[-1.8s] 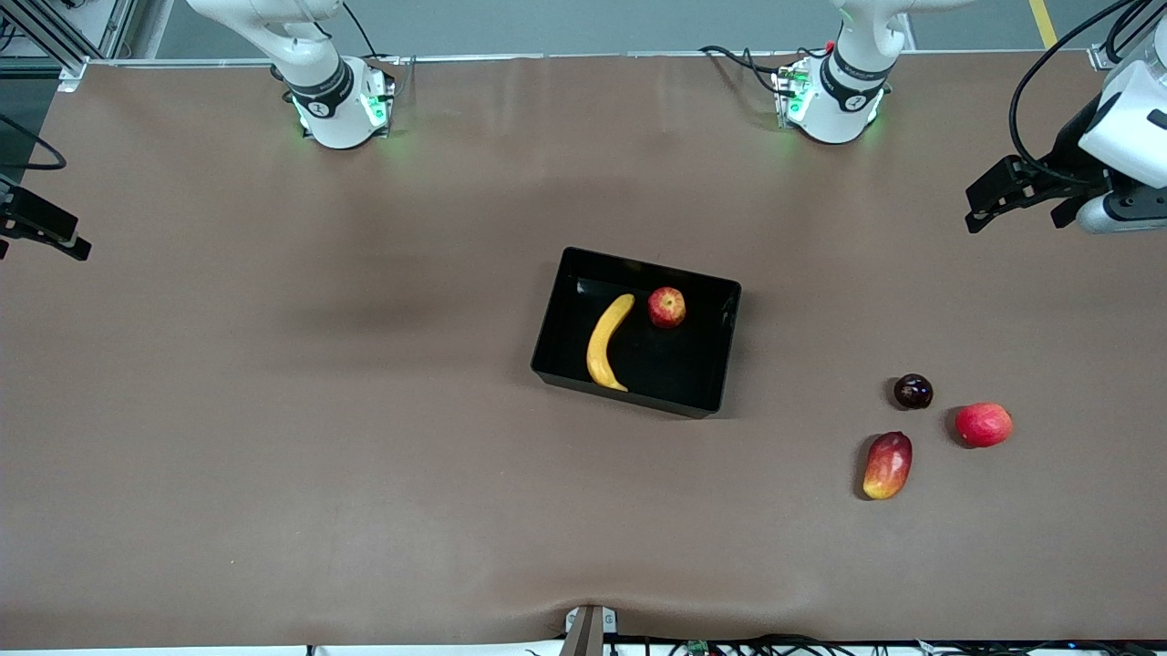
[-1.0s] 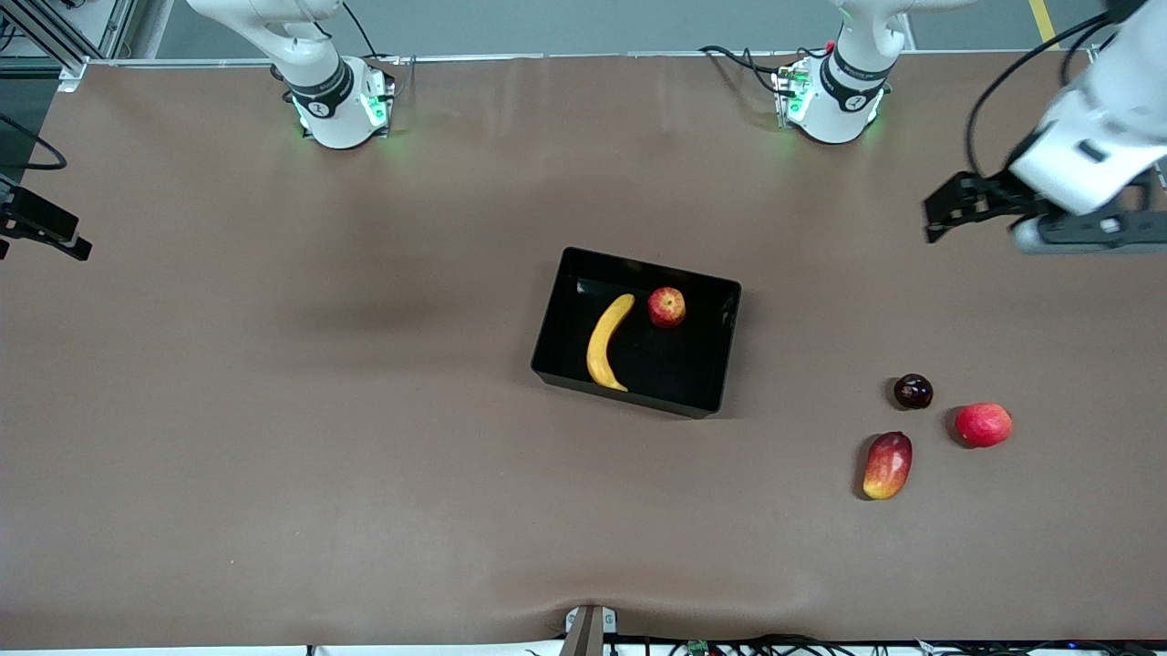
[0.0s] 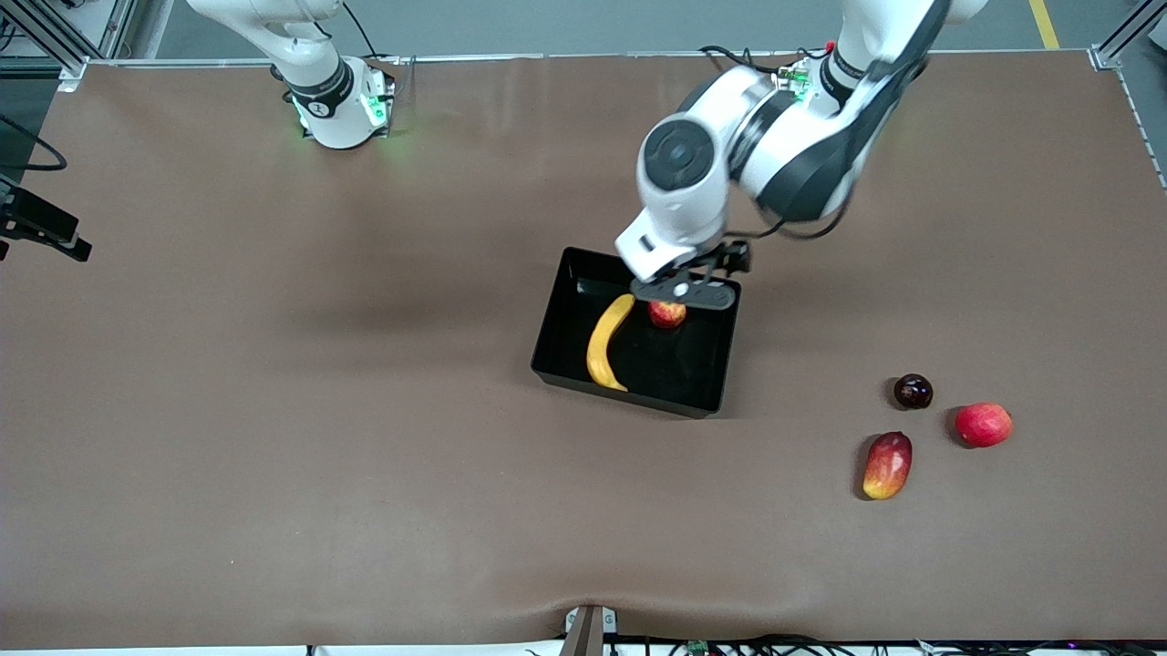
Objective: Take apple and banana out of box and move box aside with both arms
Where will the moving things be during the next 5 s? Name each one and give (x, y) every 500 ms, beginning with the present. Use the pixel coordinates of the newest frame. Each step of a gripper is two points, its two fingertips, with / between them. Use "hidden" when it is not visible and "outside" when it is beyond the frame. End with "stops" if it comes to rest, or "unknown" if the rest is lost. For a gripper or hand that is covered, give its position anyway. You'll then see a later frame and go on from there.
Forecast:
red-yellow apple: (667, 306) (667, 306) (667, 306) hidden hidden hidden (840, 384) (855, 395) (854, 401) stops
robot's left gripper: (668, 265)/(725, 271) (639, 290)/(688, 300) (638, 293)/(685, 302) (641, 300)/(686, 308) (642, 316)/(680, 319) (698, 340)/(744, 341) (823, 382)/(872, 387) (844, 405)/(888, 411) (836, 398)/(874, 404) (835, 400)/(880, 408) (822, 390)/(880, 403)

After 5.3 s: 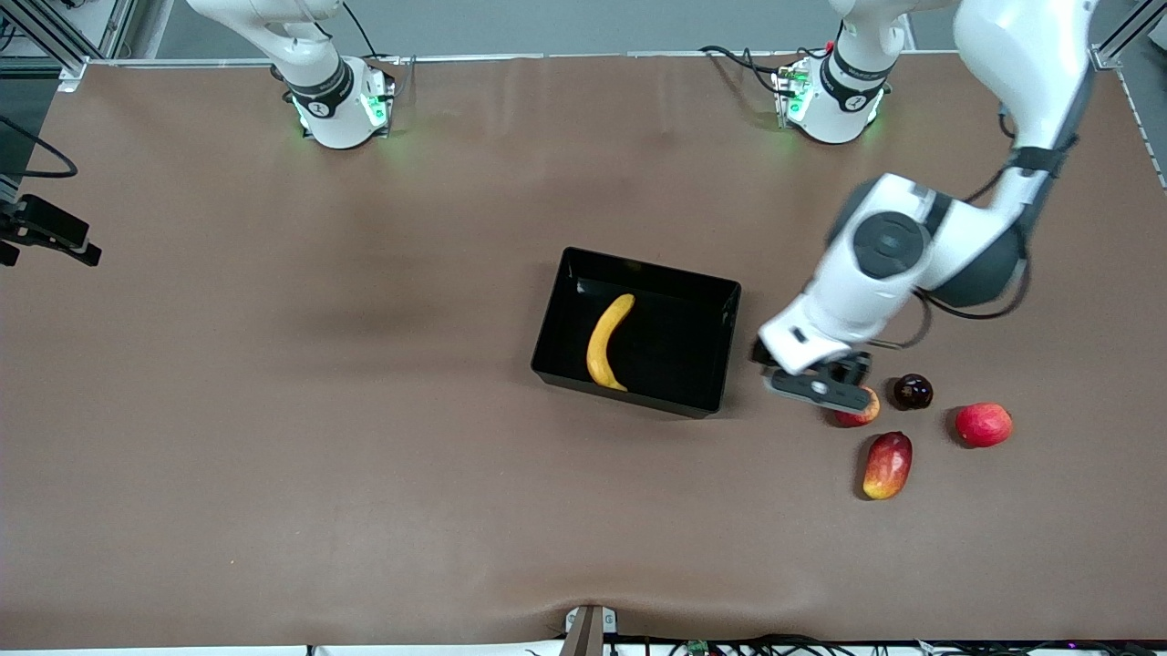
yellow banana: (607, 341) (607, 341) (607, 341) (607, 341) (607, 341) (615, 351) (664, 379) (775, 426) (872, 469) (930, 502) (937, 513)
robot's left gripper: (765, 371)/(823, 385) (631, 319)/(685, 328) (594, 319)/(642, 332) (580, 319)/(625, 333) (587, 322)/(612, 330) (594, 331)/(612, 336) (630, 348)/(651, 352) (764, 386)/(787, 394) (863, 424)/(884, 437) (934, 460)/(951, 477) (945, 477)/(961, 495)
robot's right gripper: (18, 259)/(95, 259) (19, 259)/(95, 259) (19, 259)/(95, 259) (20, 260)/(96, 260) (28, 265)/(103, 265) (63, 271)/(133, 266) (146, 322)/(211, 314) (267, 313)/(331, 305) (398, 314)/(456, 307) (491, 323)/(544, 321) (522, 321)/(569, 321)

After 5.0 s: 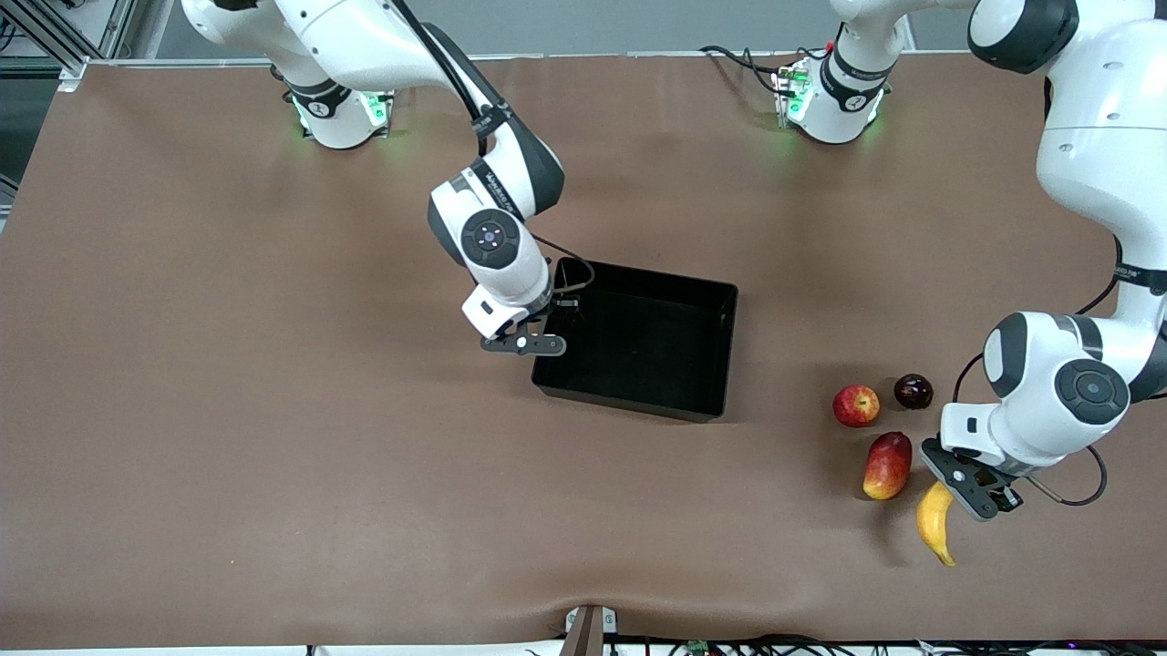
black rectangular box: (636, 339) (636, 339) (598, 338) (497, 341) (360, 339) (279, 339) stops
robot's left gripper: (945, 477)/(960, 495) (929, 474)/(944, 491) (923, 472)/(939, 488) (930, 467)/(976, 503) (942, 451)/(1004, 483) (942, 401)/(1013, 419) (936, 325)/(1012, 328) (937, 282)/(1017, 283) (953, 230)/(1034, 228) (951, 188)/(1032, 186) (960, 198)/(1040, 196)
robot's right gripper: (524, 320)/(569, 321) (543, 324)/(552, 325) (504, 319)/(507, 319) (432, 313)/(435, 314) (260, 322)/(263, 322) (182, 328)/(185, 328) (175, 330)/(177, 330) (186, 328)/(188, 328) (158, 335)/(185, 335) (59, 378)/(111, 365) outside/(41, 377)

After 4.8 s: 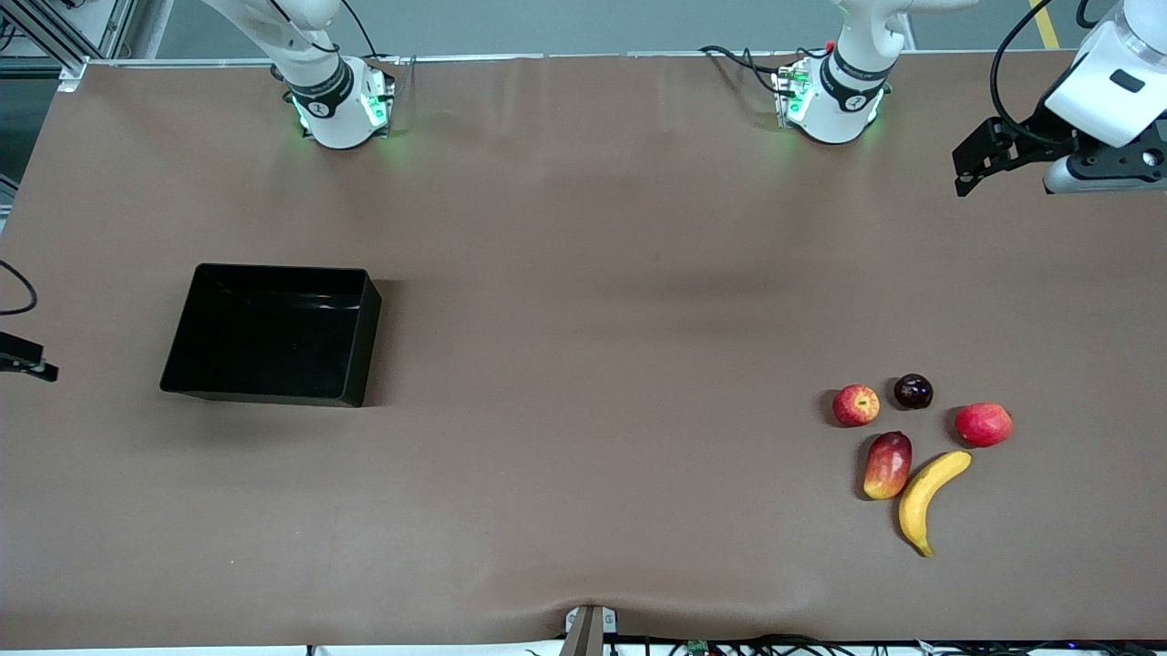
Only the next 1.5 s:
robot's right gripper: outside/(51, 376) (3, 379)/(67, 364) (23, 320)/(89, 320) (26, 255)/(95, 253)

